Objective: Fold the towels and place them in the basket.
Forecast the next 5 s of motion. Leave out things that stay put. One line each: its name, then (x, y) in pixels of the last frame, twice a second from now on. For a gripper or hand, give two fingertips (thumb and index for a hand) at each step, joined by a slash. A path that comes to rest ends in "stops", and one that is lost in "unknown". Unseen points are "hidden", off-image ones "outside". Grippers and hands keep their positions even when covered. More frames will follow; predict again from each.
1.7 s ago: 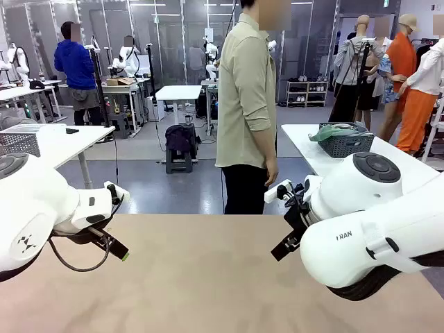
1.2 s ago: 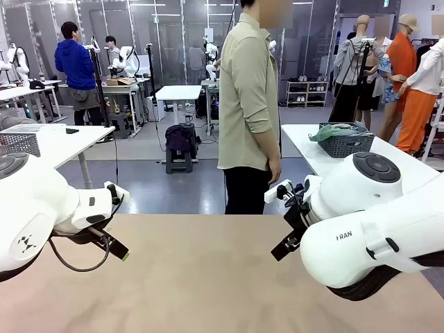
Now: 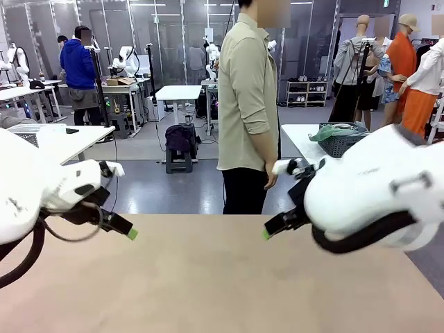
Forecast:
hand on the left: (271, 183)/(265, 189) (270, 182)/(264, 187) (269, 181)/(263, 186) (269, 177)/(263, 182) (269, 173)/(263, 178) (271, 169)/(265, 175) (278, 172)/(272, 178) (285, 176)/(278, 182) (293, 185)/(285, 191) (307, 163)/(299, 167) (324, 148)/(317, 153)
robot's left gripper: (132, 234)/(110, 226) (106, 198)/(97, 206) (67, 182)/(81, 204) (54, 189)/(70, 213) (55, 191)/(69, 214) (1, 160)/(3, 191) outside outside outside outside outside
robot's right gripper: (292, 228)/(265, 236) (320, 202)/(302, 189) (331, 175)/(339, 144) (339, 199)/(351, 166) (342, 198)/(354, 165) (392, 187)/(395, 148) outside/(443, 130) outside outside outside outside

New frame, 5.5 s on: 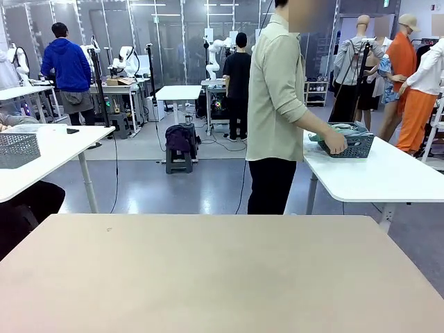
dark gray perforated basket: (346, 141) (346, 141) (343, 137) (341, 121) (345, 102) (345, 96) (343, 104) (341, 117) (362, 133) (383, 150) (404, 167)
green towel with loop: (334, 132) (334, 132) (331, 128) (327, 117) (327, 110) (325, 114) (326, 120) (327, 126) stops
blue-gray towel: (350, 135) (350, 135) (347, 130) (341, 114) (335, 107) (321, 127) (316, 132) stops
hand on the left: (345, 142)/(340, 152) (352, 137)/(350, 146) (352, 130)/(351, 140) (350, 113)/(349, 123) (351, 96)/(352, 104) (349, 91)/(353, 97) (346, 99)/(351, 105) (341, 110)/(348, 117) (319, 138)/(322, 146) (296, 166)/(296, 174) (273, 194)/(271, 203)
hand on the right: outside outside outside outside outside outside outside (327, 103)/(334, 102) (345, 117)/(353, 118) (364, 131)/(371, 134) (382, 145)/(390, 151)

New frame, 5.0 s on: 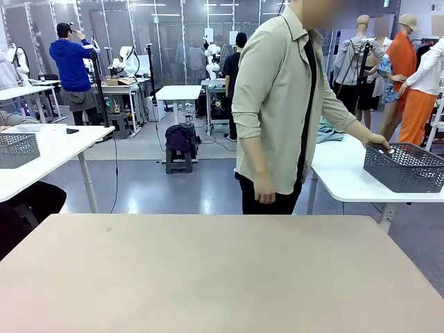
green towel with loop: (327, 126) (327, 126) (327, 126) (327, 126) (327, 126) (327, 126) (338, 108) (339, 105) (302, 133) (266, 155) (230, 176)
hand on the left: (273, 194)/(271, 203) (274, 187)/(268, 195) (289, 182)/(281, 189) (295, 182)/(285, 189) (305, 161)/(299, 169) (314, 143)/(306, 151) (329, 127)/(324, 136) (336, 110)/(335, 119) (315, 106)/(317, 115) (260, 125)/(261, 133) (206, 145)/(205, 152)
hand on the right: (382, 145)/(390, 151) (373, 139)/(368, 152) (312, 143)/(312, 149) (315, 141)/(317, 146) (313, 121)/(318, 121) (311, 121)/(315, 121) (331, 90)/(337, 88) (338, 74)/(343, 74) (315, 94)/(319, 98) (282, 121)/(282, 126) (248, 148)/(246, 153)

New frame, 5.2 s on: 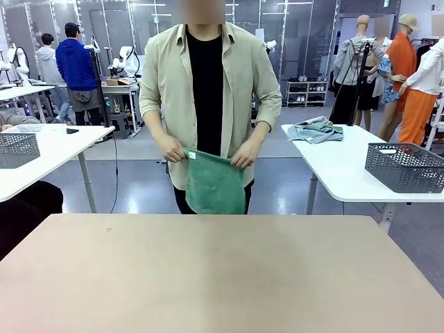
green towel with loop: (215, 185) (211, 176) (206, 234) (203, 274) (203, 283) stops
hand on the left: (184, 153)/(182, 159) (161, 144)/(162, 156) (150, 171)/(147, 188) (152, 214)/(147, 231) (156, 231)/(150, 247) (166, 217)/(160, 227) (162, 212)/(156, 220) (182, 206)/(176, 214) (225, 193)/(218, 201) (268, 181)/(261, 189) (279, 183)/(270, 189)
hand on the right: (234, 159)/(232, 164) (253, 148)/(247, 158) (267, 177)/(263, 191) (264, 217)/(265, 233) (253, 229)/(259, 242) (257, 203)/(262, 210) (260, 192)/(264, 197) (264, 185)/(267, 191) (271, 172)/(272, 178) (277, 158)/(277, 164) (293, 137)/(297, 137)
robot's right gripper: outside outside outside outside outside outside outside (414, 93)/(408, 91) (399, 125)/(411, 144) (398, 128)/(412, 148) (392, 129)/(406, 151)

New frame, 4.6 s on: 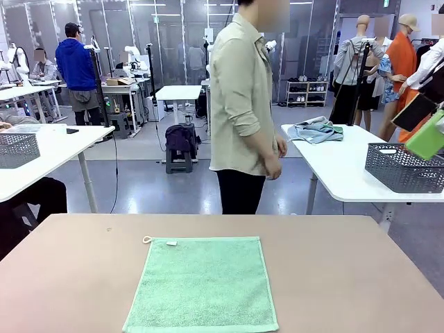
blue-gray towel: (313, 133) (313, 133) hidden hidden (310, 132) (309, 125) hidden hidden hidden (312, 146) (329, 131)
hand on the left: (277, 173)/(268, 179) (279, 186)/(270, 191) outside outside (298, 144)/(293, 151) (312, 100)/(315, 105) outside outside (312, 131)/(310, 139) (319, 142)/(315, 150) (355, 110)/(353, 119)
hand on the right: (281, 151)/(280, 157) (296, 133)/(302, 133) outside outside (300, 122)/(305, 121) outside outside outside outside (304, 127)/(310, 126) (329, 101)/(336, 102)
robot's left gripper: outside outside (74, 238)/(90, 187) (65, 293)/(86, 241) (62, 313)/(88, 260) (62, 311)/(88, 259) (75, 327)/(100, 277) outside/(123, 294) outside/(132, 295) outside/(136, 302) outside/(135, 305)
robot's right gripper: (398, 128)/(412, 148) (380, 132)/(393, 155) (287, 192)/(295, 230) (285, 257)/(301, 303) (286, 274)/(303, 321) (285, 273)/(303, 321) (273, 276)/(287, 322) (263, 291)/outside (263, 301)/outside (263, 302)/outside (268, 308)/outside

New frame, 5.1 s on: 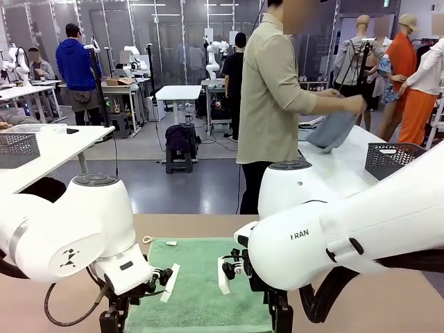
blue-gray towel: (333, 128) (333, 139) (333, 150) (327, 150) (328, 150) (329, 150) (330, 150) (332, 149) (331, 147) (328, 142) (327, 139)
hand on the left: (364, 101)/(362, 111) (344, 121)/(341, 131) (325, 141)/(321, 151) (321, 142)/(316, 152) (339, 146)/(334, 155) (356, 149)/(352, 158) (344, 151)/(339, 160) (304, 161)/(296, 167) (280, 176)/(270, 181) (284, 175)/(274, 180) (286, 175)/(277, 180)
hand on the right: (336, 95)/(342, 96) (320, 110)/(326, 111) (305, 126)/(309, 127) (304, 126)/(310, 127) outside outside outside (316, 140)/(321, 140) (317, 138)/(324, 136) (318, 128)/(326, 126) (318, 122)/(327, 121)
robot's left gripper: outside/(136, 305) outside/(135, 305) outside/(135, 309) outside/(136, 313) outside/(136, 314) outside/(139, 310) outside/(139, 310) (135, 322)/(137, 316) (136, 317)/(136, 315) (136, 317)/(137, 315) (133, 307)/(134, 306)
robot's right gripper: (268, 309)/outside (268, 315)/outside (268, 316)/outside (267, 318)/outside (266, 325)/outside (265, 323)/outside (263, 324)/outside (264, 329)/(264, 330) (264, 328)/(265, 330) (264, 328)/(264, 329) (263, 321)/(264, 322)

